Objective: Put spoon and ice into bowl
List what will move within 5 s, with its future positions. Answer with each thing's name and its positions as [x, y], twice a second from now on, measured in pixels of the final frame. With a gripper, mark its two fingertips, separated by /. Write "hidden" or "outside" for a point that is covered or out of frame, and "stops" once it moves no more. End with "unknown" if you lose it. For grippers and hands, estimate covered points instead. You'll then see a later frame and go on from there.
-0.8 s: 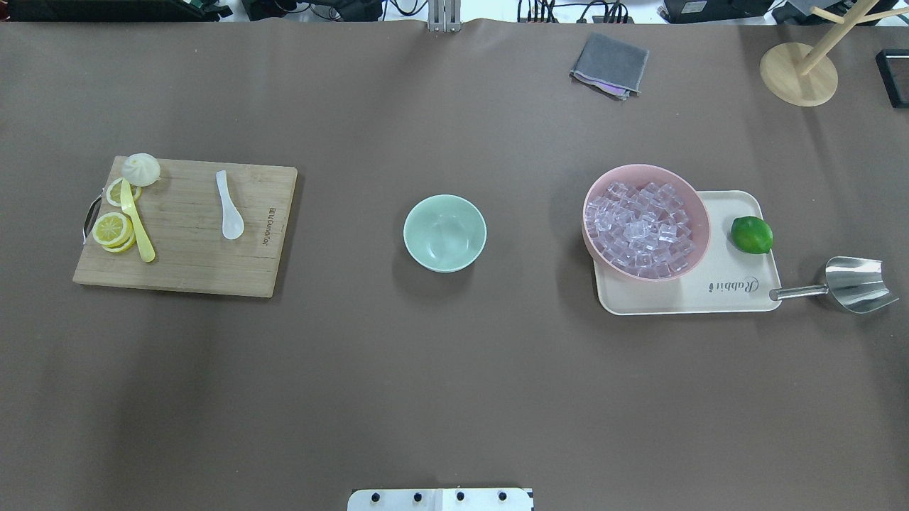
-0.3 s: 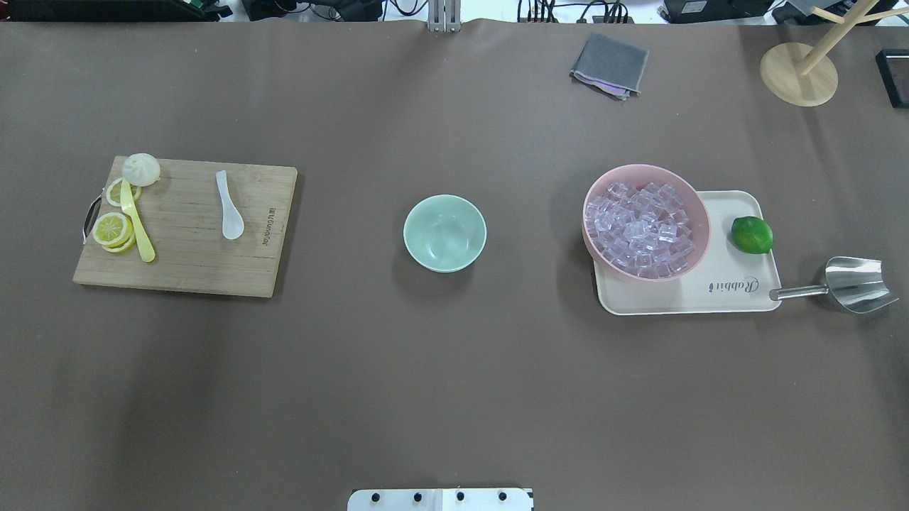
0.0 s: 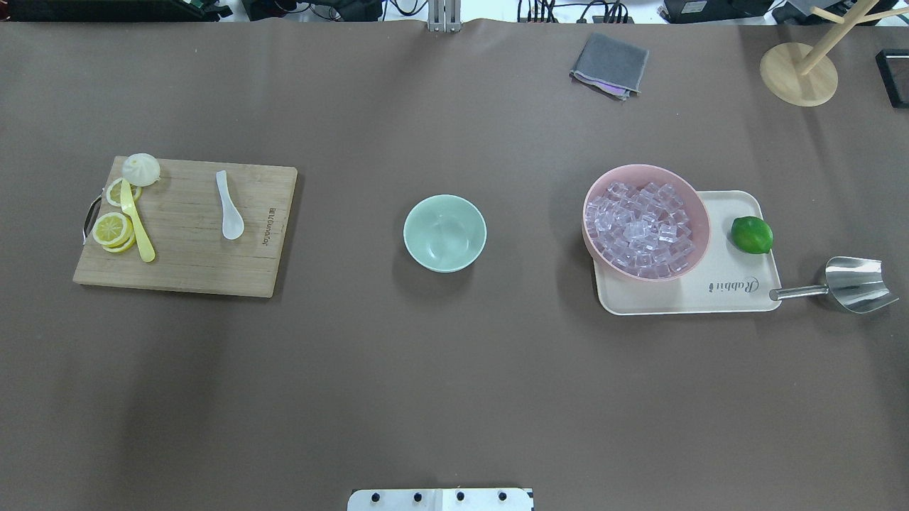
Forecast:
white ceramic spoon: [229, 207] [229, 207] [229, 207] [229, 207] [229, 207] [229, 207] [229, 207] [235, 204] [278, 184] [367, 195] [437, 220]
robot's left gripper: outside outside outside outside/[23, 160] [121, 191]/[168, 178] [186, 206]/[227, 197] [207, 216]/[240, 209] [231, 212]/[236, 211] [301, 178]/[307, 177] [394, 197]/[400, 195] [423, 214]/[435, 212]
robot's right gripper: outside outside outside outside [880, 199]/outside [775, 193]/[823, 185] [719, 196]/[769, 188] [709, 198]/[758, 190] [694, 208]/[743, 197] [665, 225]/[713, 212] [646, 239]/[693, 224]

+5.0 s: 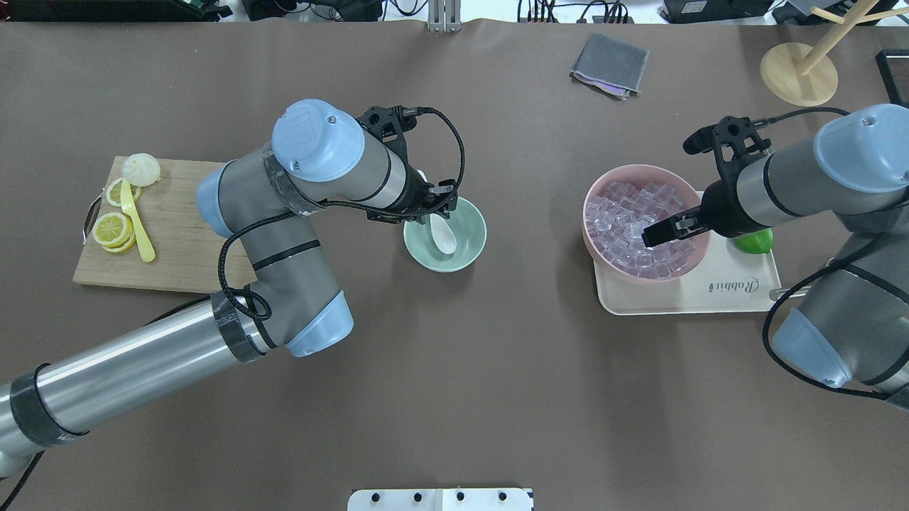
clear ice cube: [633, 234] [633, 234] [633, 234] [633, 233] [619, 207] [541, 196] [455, 213] [427, 231] [436, 245] [445, 257] [445, 257]
robot's left gripper: [422, 214]/[436, 211] [380, 201]/[428, 190] [314, 185]/[362, 177] [276, 165]/[323, 156] [200, 135]/[246, 128] [91, 134]/[132, 130] [47, 148]/[88, 150] [23, 145]/[65, 147] outside outside outside
robot's right gripper: [646, 239]/[692, 224] [625, 236]/[666, 222] [622, 237]/[660, 224] [628, 236]/[650, 229] [624, 216]/[635, 213] [513, 204]/[526, 204] [442, 229]/[456, 229] [536, 197]/[591, 197] [743, 155]/[800, 142] [878, 164]/outside outside

